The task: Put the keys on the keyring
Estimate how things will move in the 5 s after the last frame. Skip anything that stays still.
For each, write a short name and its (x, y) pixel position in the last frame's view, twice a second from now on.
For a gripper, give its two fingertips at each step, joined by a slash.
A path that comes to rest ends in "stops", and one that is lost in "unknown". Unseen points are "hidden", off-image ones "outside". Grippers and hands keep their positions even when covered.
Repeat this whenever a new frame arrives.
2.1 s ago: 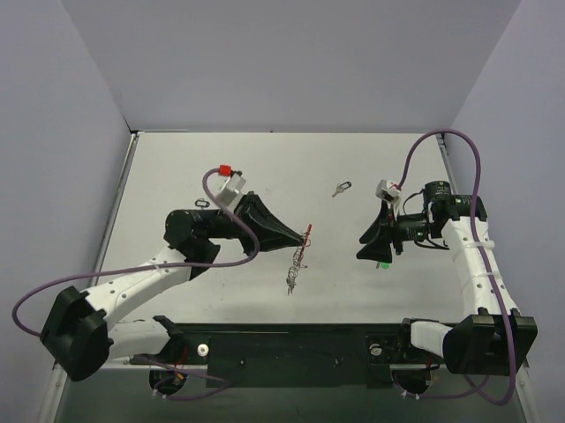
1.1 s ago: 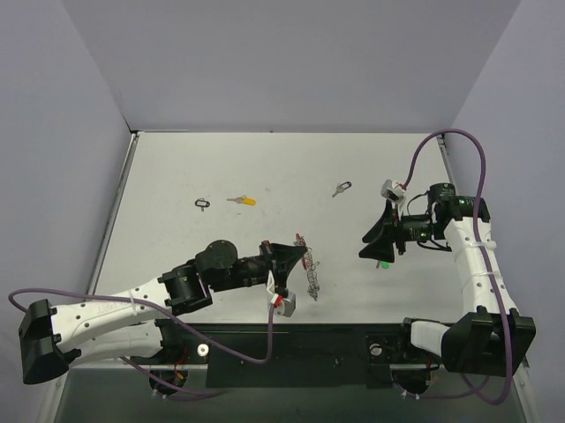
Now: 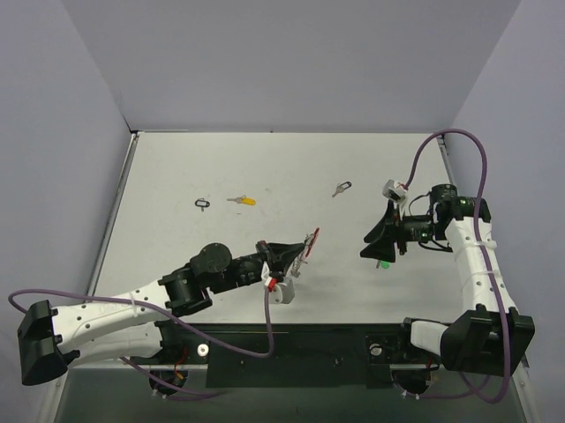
metal keyring bundle with red tag: (303, 253) (301, 257) (299, 261) (299, 262) (300, 260) (303, 248) (302, 259) (302, 267) stops
robot's left gripper: (304, 246)/(304, 246) (285, 242)/(285, 242) (290, 234)/(290, 234) (297, 233)/(297, 233) (301, 233)/(301, 233) (302, 232)/(302, 232) (303, 234)/(303, 234) (298, 231)/(304, 243) (300, 236)/(304, 245) (308, 243)/(308, 244) (308, 243)/(308, 243)
robot's right gripper: (361, 253)/(364, 240) (372, 253)/(376, 239) (341, 242)/(339, 224) (315, 242)/(312, 227) (308, 241)/(306, 231) (306, 240)/(305, 234) (306, 240)/(305, 237) (306, 244)/(306, 241) (308, 247)/(307, 244) stops

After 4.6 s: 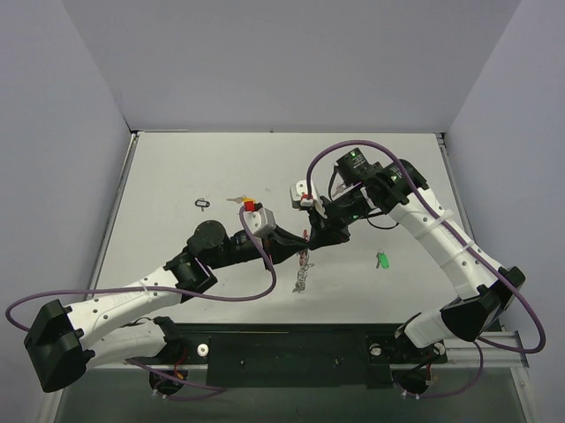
metal keyring bundle with red tag: (303, 263) (303, 267) (303, 270) (303, 273) (304, 276) (303, 276) (303, 275) (301, 271) (299, 267) (296, 264) (294, 259)
robot's left gripper: (308, 243)/(308, 244) (307, 244)/(307, 244) (302, 256)/(302, 256) (303, 259)/(303, 259) (305, 263)/(305, 263) (305, 267)/(305, 267) (303, 263)/(303, 263) (303, 258)/(303, 258) (301, 253)/(301, 253) (297, 247)/(297, 247) (294, 242)/(294, 242)
robot's right gripper: (309, 249)/(309, 246) (310, 251)/(308, 243) (338, 249)/(336, 230) (358, 259)/(360, 245) (364, 259)/(368, 245) (368, 257)/(372, 243) (370, 256)/(375, 242) (372, 257)/(377, 245) (378, 252)/(385, 246) (385, 247)/(394, 246) (380, 243)/(388, 243)

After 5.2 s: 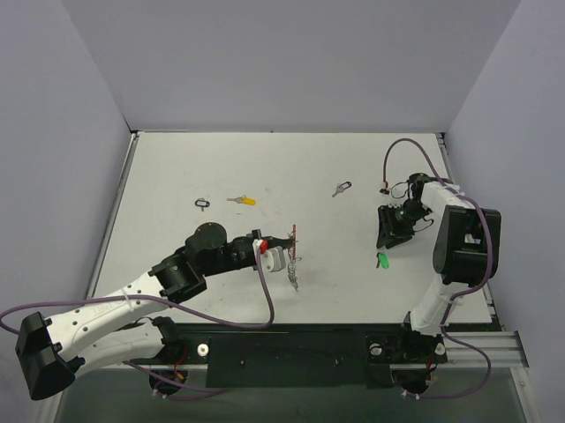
metal keyring bundle with red tag: (293, 257) (294, 258) (294, 258) (294, 255) (295, 256) (295, 258) (294, 258) (284, 241) (282, 249) (290, 258) (293, 258)
key with green tag: (382, 260) (382, 260) (382, 260) (382, 260) (381, 261) (381, 253) (380, 236) (380, 215) (354, 226) (326, 244) (314, 247)
robot's left gripper: (293, 241)/(293, 241) (293, 242)/(293, 242) (293, 242)/(293, 242) (293, 242)/(293, 242) (293, 242)/(293, 242) (293, 242)/(293, 242) (293, 242)/(293, 242) (282, 221)/(282, 221) (282, 223)/(282, 223) (290, 242)/(290, 242) (290, 243)/(290, 243)
robot's right gripper: (379, 247)/(386, 248) (379, 251)/(385, 251) (380, 252)/(384, 252) (381, 253)/(384, 253) (381, 253)/(383, 253) (380, 254)/(382, 254) (380, 248)/(381, 248) (388, 199)/(389, 197) (354, 216)/(354, 213) (328, 241)/(327, 238) (313, 243)/(312, 240)

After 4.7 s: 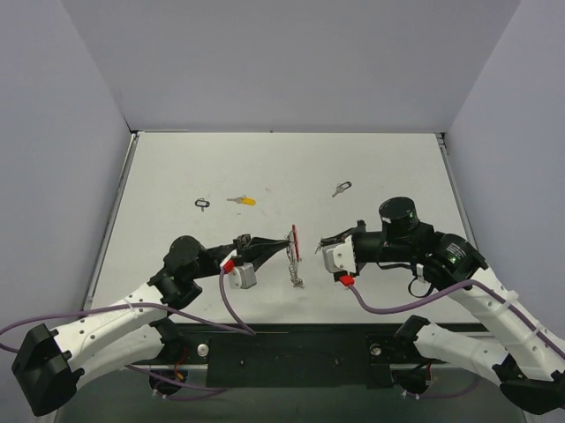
key with green tag: (319, 247) (312, 248) (304, 248) (301, 249) stops
robot's right gripper: (322, 243)/(321, 240) (309, 243)/(309, 239) (305, 243)/(305, 240) (302, 244)/(301, 241) stops

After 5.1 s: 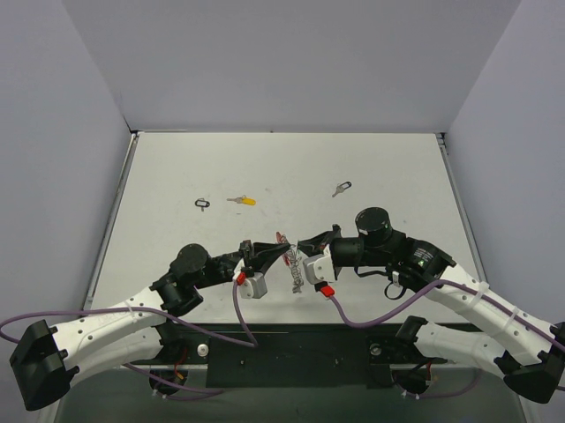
metal keyring bundle with red tag: (292, 262) (293, 262) (293, 262) (293, 262) (288, 259) (288, 262) (286, 260) (286, 255) (287, 253) (283, 251) (287, 256)
robot's left gripper: (290, 246)/(290, 246) (290, 246)/(290, 246) (290, 246)/(290, 246) (290, 246)/(290, 246) (289, 246)/(289, 246) (289, 245)/(289, 245) (288, 245)/(288, 245) (285, 239)/(285, 239) (285, 238)/(285, 238) (284, 236)/(284, 236) (286, 242)/(286, 242)

